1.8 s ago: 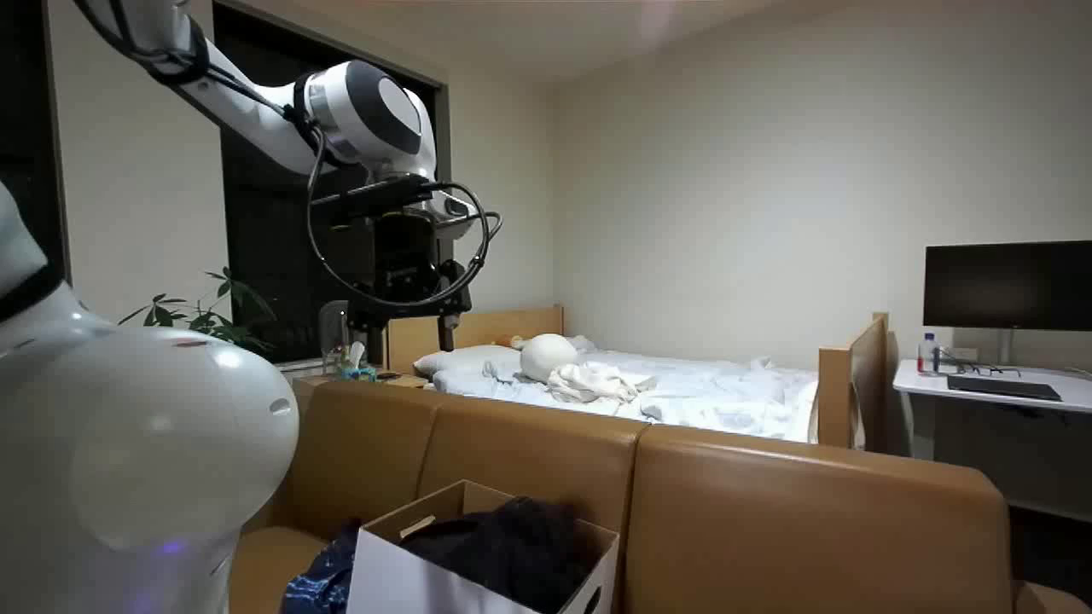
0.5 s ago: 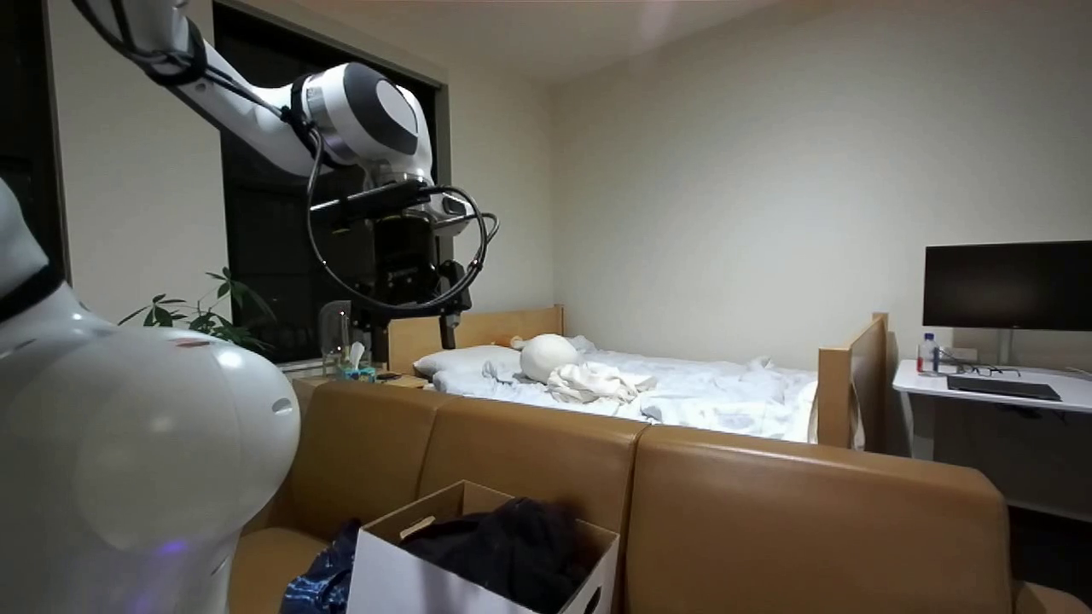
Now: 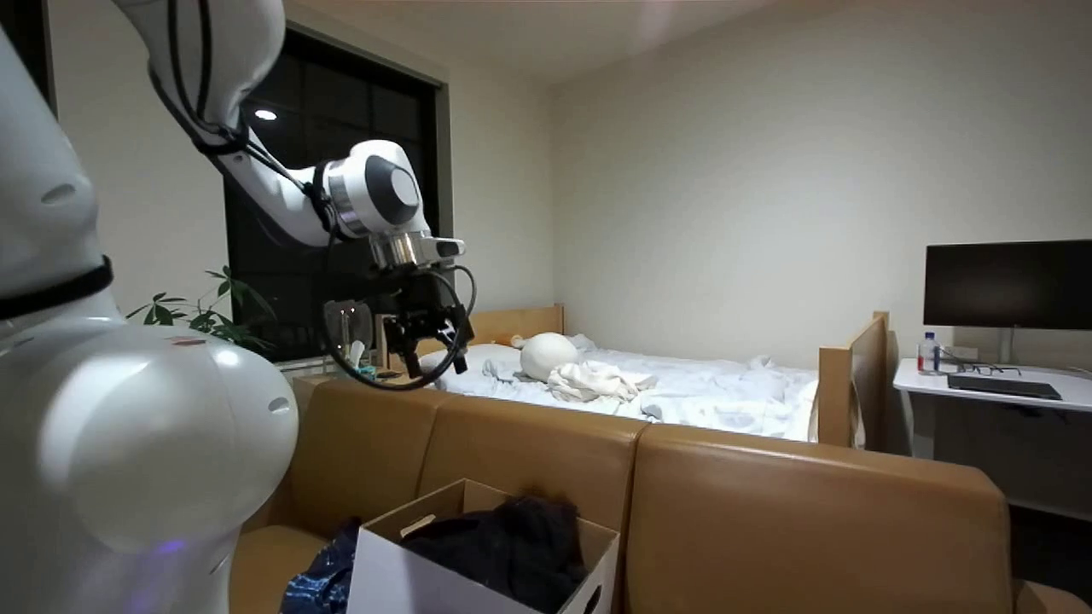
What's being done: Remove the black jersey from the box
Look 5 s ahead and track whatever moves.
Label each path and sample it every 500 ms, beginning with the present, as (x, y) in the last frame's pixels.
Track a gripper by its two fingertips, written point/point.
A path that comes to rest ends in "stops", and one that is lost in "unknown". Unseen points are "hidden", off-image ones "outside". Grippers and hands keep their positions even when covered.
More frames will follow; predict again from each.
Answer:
black jersey: (498, 556) (498, 556) (498, 556) (498, 556) (498, 556) (498, 556) (500, 559) (494, 561) (480, 548) (464, 528) (457, 495)
gripper: (460, 372)/(418, 377) (481, 414)/(443, 412) (531, 442)/(496, 436) (522, 540)/(487, 525) (510, 566)/(475, 550) (516, 565)/(482, 552) (522, 598)/(501, 592) (494, 593)/(490, 591) (450, 564)/(450, 564) (413, 493)/(413, 493) (421, 418)/(420, 418)

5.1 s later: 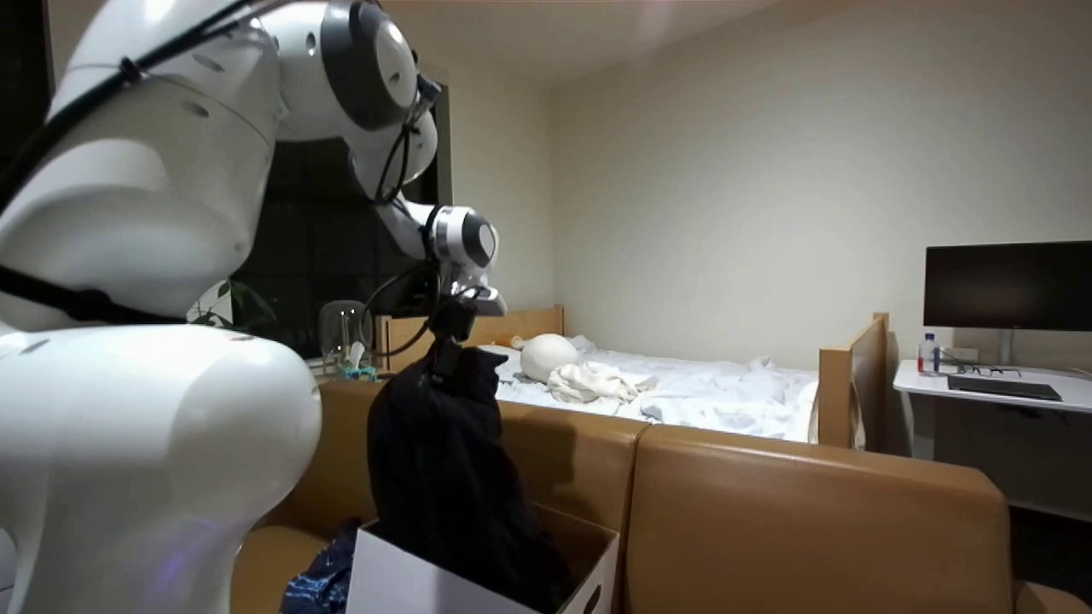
black jersey: (456, 486) (469, 465) (498, 450) (558, 407) (653, 352) (681, 346) (742, 374) (803, 401) (800, 489) (734, 609) (734, 609)
gripper: (425, 402)/(425, 402) (443, 373)/(443, 373) (489, 338)/(489, 338) (567, 265)/(567, 265) (658, 198)/(658, 198) (689, 182)/(689, 182) (794, 103)/(794, 102) (840, 201)/(840, 201) (825, 217)/(839, 208) (731, 163)/(760, 152) (631, 160)/(647, 161)

